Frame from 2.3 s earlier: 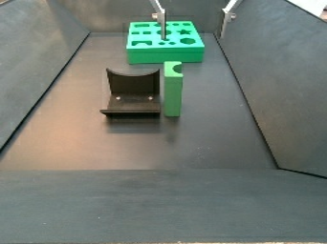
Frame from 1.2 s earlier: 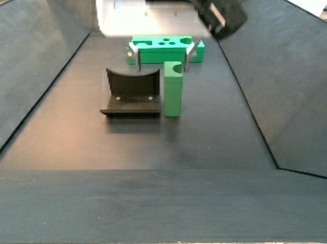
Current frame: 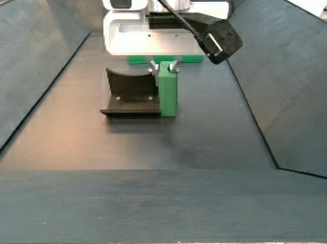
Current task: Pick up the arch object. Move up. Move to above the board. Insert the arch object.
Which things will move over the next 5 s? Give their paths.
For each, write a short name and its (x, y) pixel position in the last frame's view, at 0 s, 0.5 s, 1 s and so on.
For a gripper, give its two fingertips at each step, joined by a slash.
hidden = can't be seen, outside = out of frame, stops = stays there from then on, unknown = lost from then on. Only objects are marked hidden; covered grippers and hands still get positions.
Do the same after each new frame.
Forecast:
green arch block: (168, 89) (167, 86) (162, 67) (155, 44) (149, 14) (158, 0) hidden hidden hidden hidden hidden
gripper: (155, 84)/(172, 84) (154, 82)/(172, 82) (154, 62)/(172, 62) (141, 39)/(162, 38) (130, 1)/(154, 0) outside outside outside outside outside outside

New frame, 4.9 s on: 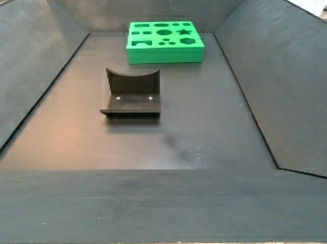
green arch block: hidden (159, 0) (147, 0) (145, 6) (142, 13) (140, 19) (141, 24) (139, 24) (140, 26) (141, 34) (142, 41)
gripper: outside outside outside outside/(141, 4) (138, 3)/(138, 7) (139, 10)/(139, 14) (139, 15)/(140, 20) (138, 16)/(138, 20) (138, 19)/(139, 23) (139, 25)/(140, 29) (141, 34)/(141, 39)

